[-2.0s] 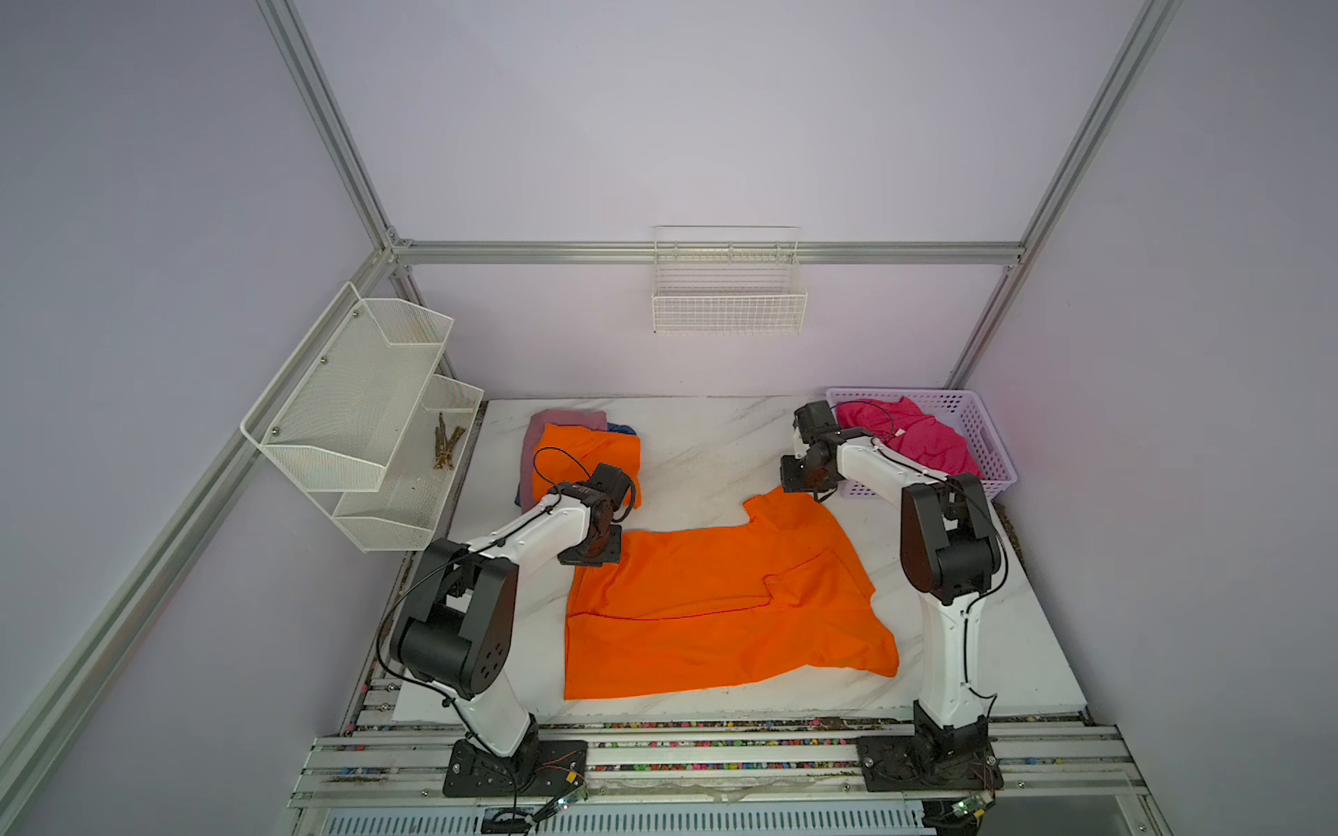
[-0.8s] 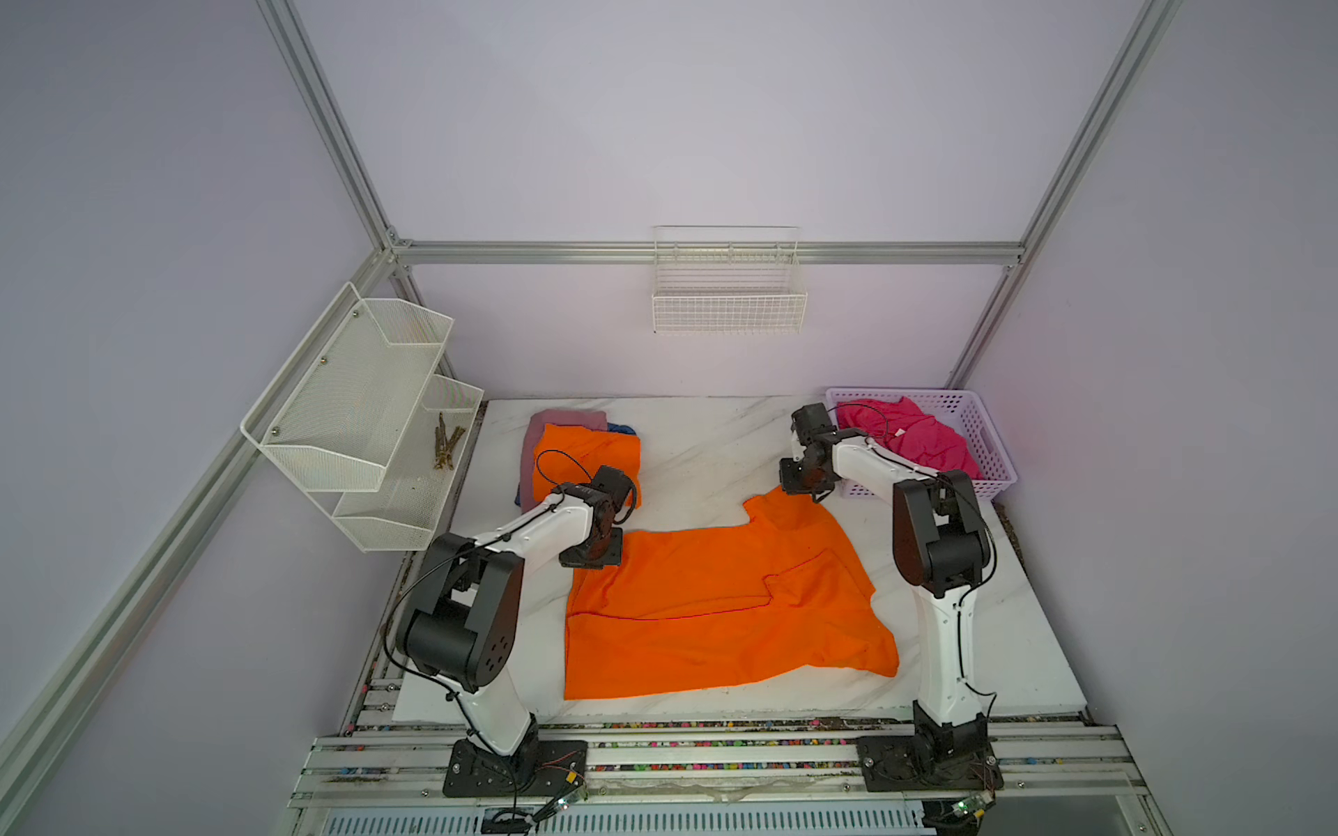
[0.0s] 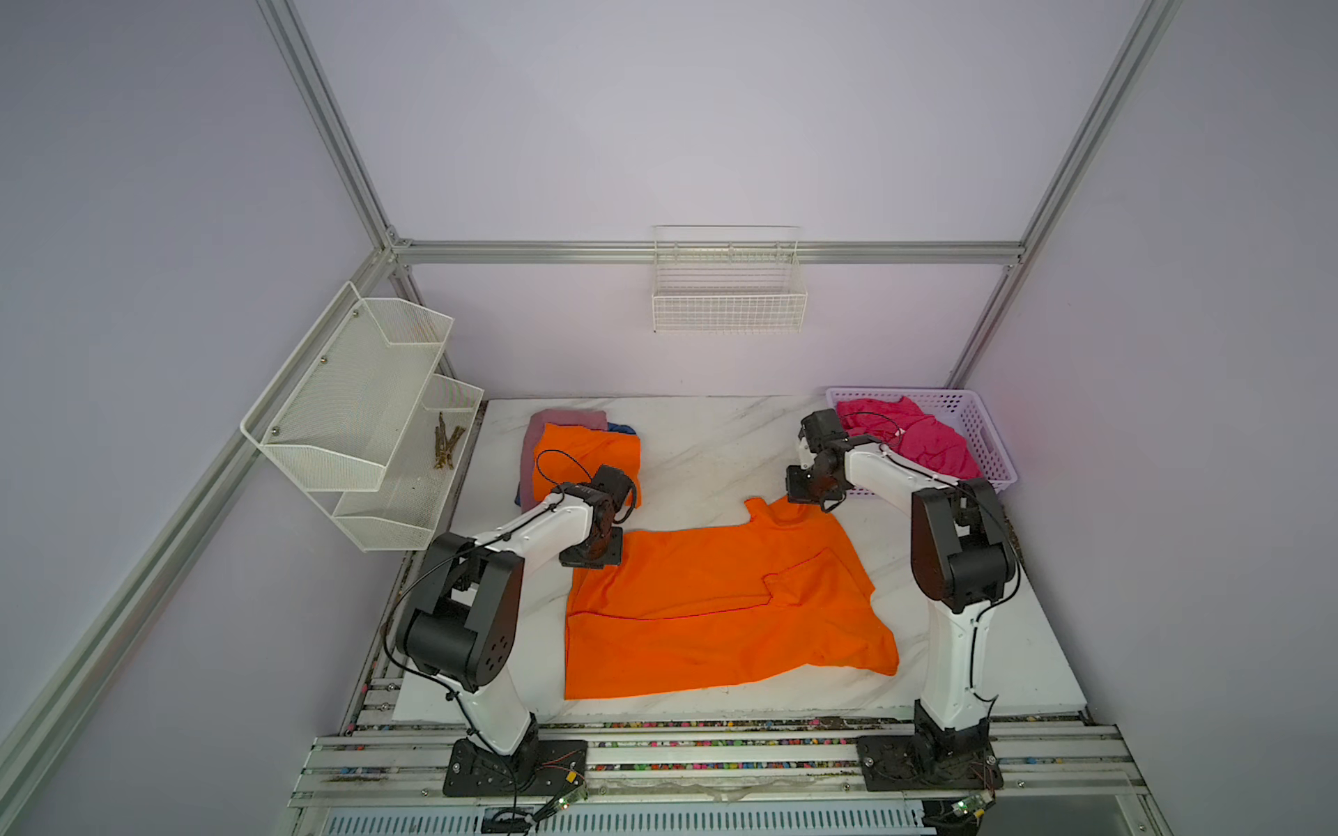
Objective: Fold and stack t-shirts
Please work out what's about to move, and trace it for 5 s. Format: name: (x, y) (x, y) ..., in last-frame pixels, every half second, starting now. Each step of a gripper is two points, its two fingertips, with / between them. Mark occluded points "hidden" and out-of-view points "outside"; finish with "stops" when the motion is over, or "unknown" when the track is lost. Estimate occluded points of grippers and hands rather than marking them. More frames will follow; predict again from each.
robot's left gripper: (591, 561)/(592, 561) (590, 562)/(590, 562) (584, 565)/(584, 565) (582, 567)/(583, 567) (570, 565)/(571, 566) (561, 565)/(577, 567) (563, 554)/(579, 555) (572, 548)/(588, 549) (572, 546)/(587, 546) (563, 554)/(580, 554) (562, 539)/(580, 539)
robot's right gripper: (794, 496)/(794, 496) (810, 489)/(811, 489) (831, 509)/(832, 509) (824, 554)/(825, 554) (823, 559)/(823, 559) (822, 574)/(823, 574) stops

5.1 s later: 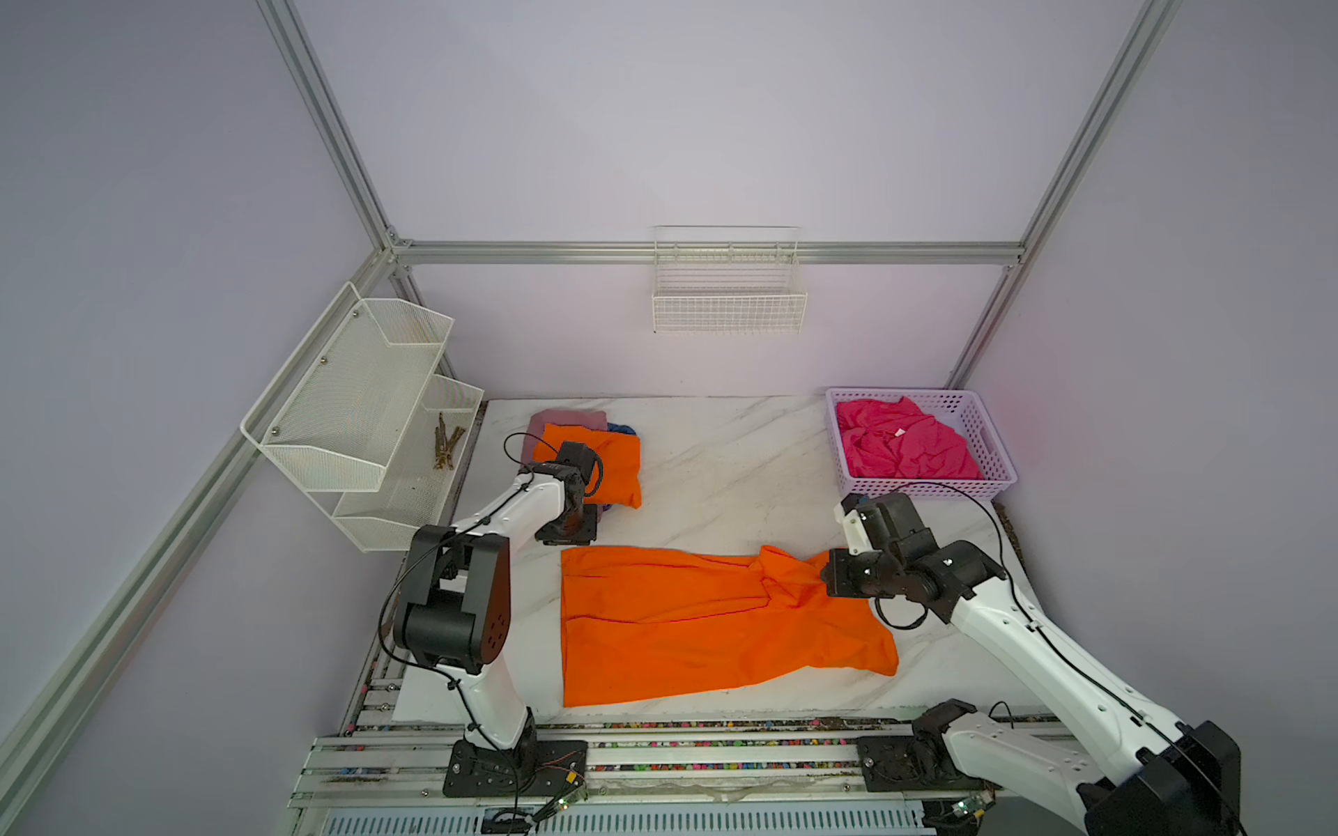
large orange t-shirt: (721, 621) (721, 621) (721, 621) (720, 621) (718, 620) (717, 620) (717, 627) (715, 635) (712, 642) (708, 657) (707, 663)
robot's left gripper: (561, 540)/(579, 539) (562, 557)/(579, 556) (565, 560)/(582, 559) (577, 556)/(579, 556) (576, 544)/(576, 544) (584, 551)/(585, 551) (564, 603)/(565, 603) (572, 631)/(572, 631) (569, 674)/(569, 674) (554, 695)/(560, 694) (574, 678)/(580, 677)
robot's right gripper: (822, 575)/(822, 575) (820, 574)/(821, 574) (821, 572)/(822, 572) (823, 572)/(824, 572) (822, 571)/(822, 571) (816, 568)/(817, 568) (823, 576)/(824, 576) (828, 620)/(829, 620) (836, 640)/(836, 640) (840, 652)/(841, 652) (832, 662)/(833, 662)

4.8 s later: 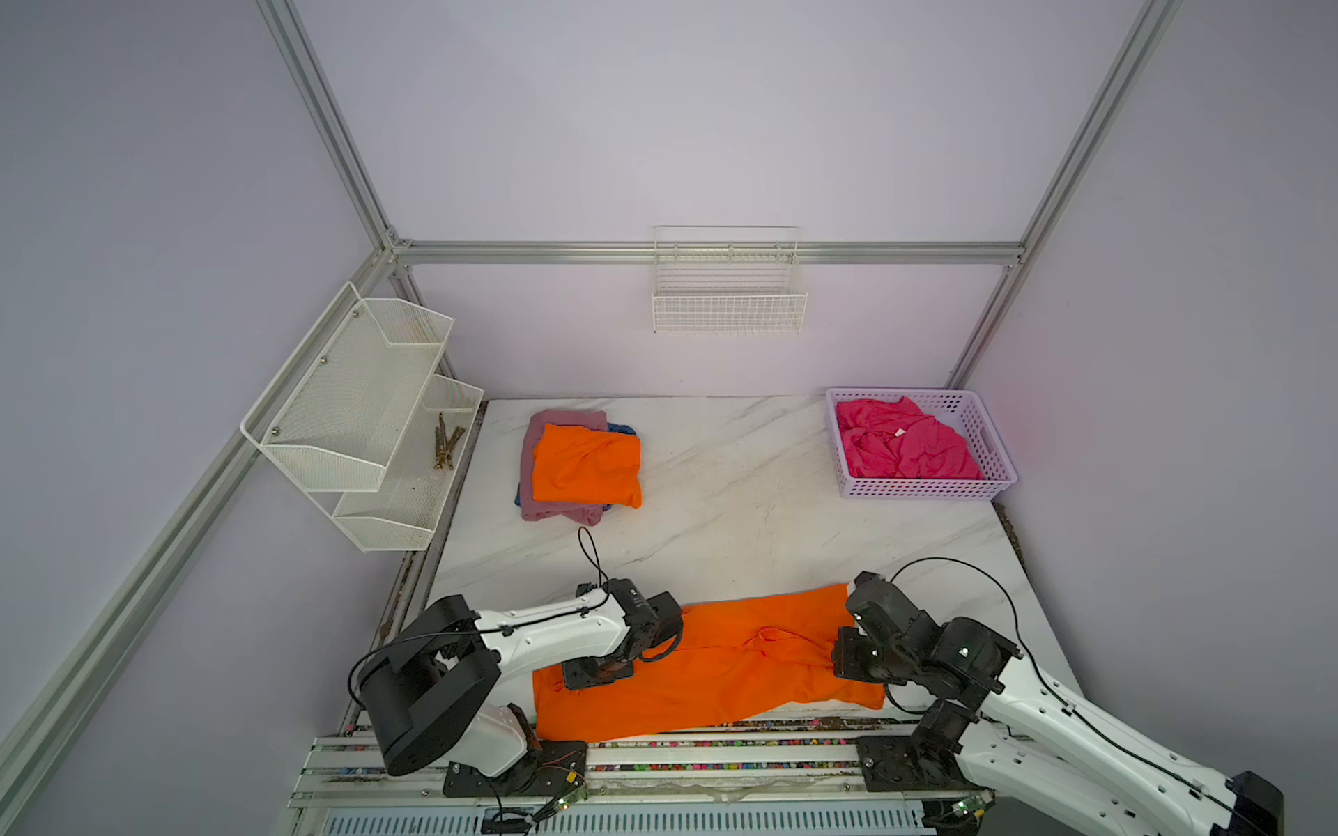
robot's right gripper: (834, 656)/(835, 656) (835, 657)/(842, 658) (794, 619)/(811, 618) (771, 621)/(789, 616) (760, 642)/(780, 634) (763, 648)/(779, 641) (750, 627)/(763, 621) (758, 637)/(758, 636) (772, 647)/(772, 647) (776, 671)/(777, 671) (779, 678)/(780, 678)

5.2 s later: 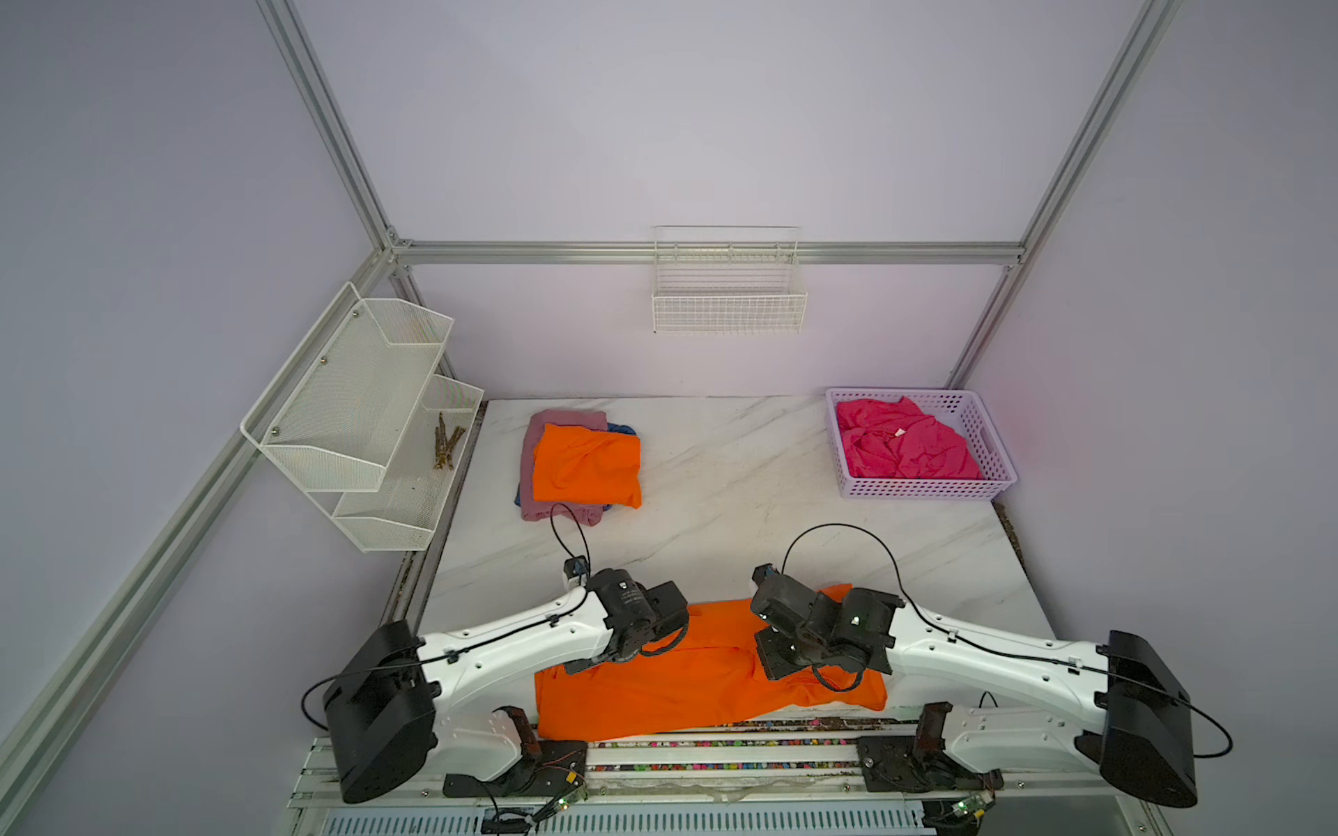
robot's left gripper: (572, 643)/(582, 639) (562, 637)/(569, 635) (596, 636)/(600, 636) (568, 663)/(579, 660) (553, 679)/(581, 674) (550, 687)/(575, 682) (552, 696)/(582, 694) (549, 697)/(582, 695) (558, 697)/(577, 695) (570, 682)/(571, 682) (545, 652)/(546, 651)

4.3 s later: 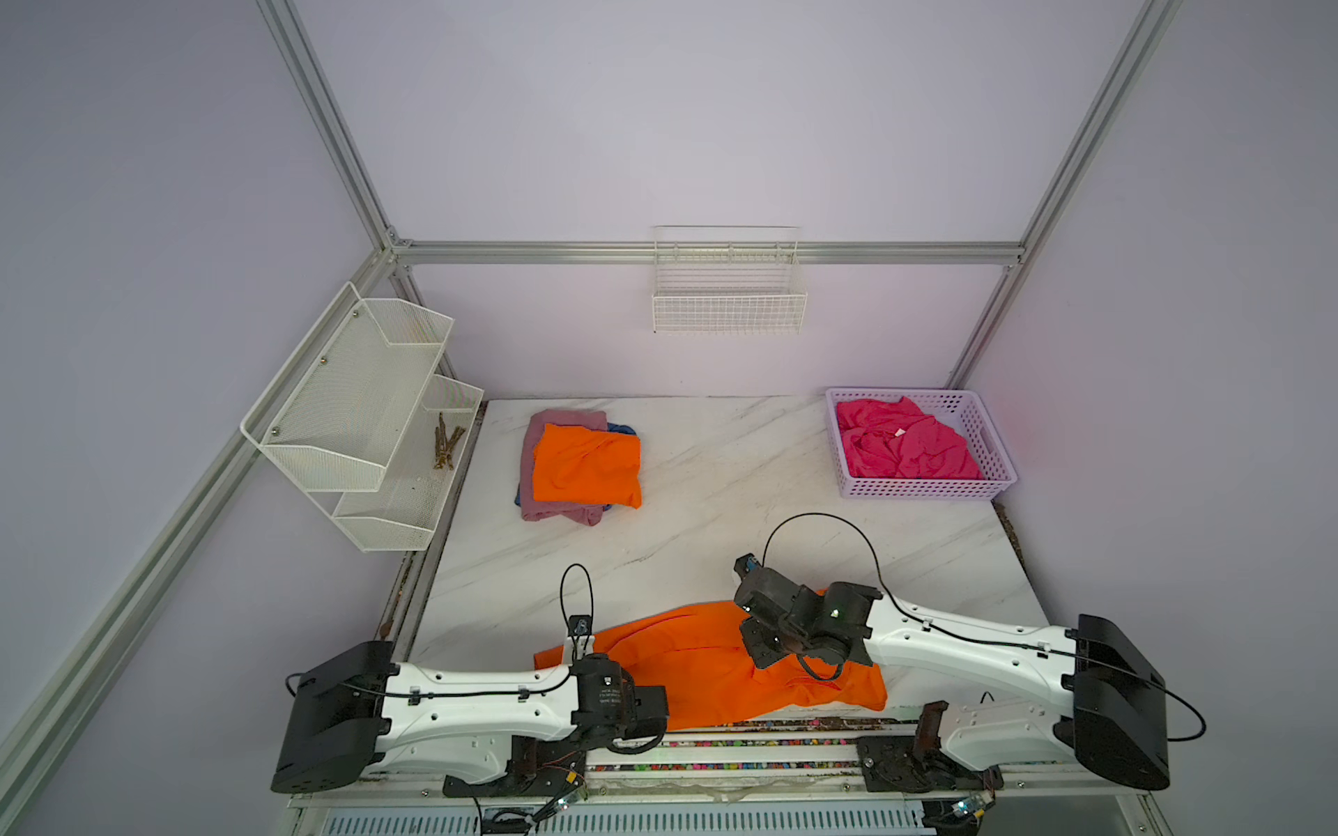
large orange t-shirt: (709, 669) (704, 666) (699, 663) (694, 660) (691, 658) (687, 655) (686, 654) (689, 657) (695, 658) stops
robot's left gripper: (563, 693)/(564, 693) (558, 669)/(558, 669) (549, 629)/(549, 629) (536, 602)/(537, 602) (539, 596)/(539, 596) (540, 582)/(540, 582) (540, 571)/(541, 571) (551, 598)/(552, 598) (543, 635)/(543, 635) (562, 667)/(562, 667) (551, 694)/(552, 694)

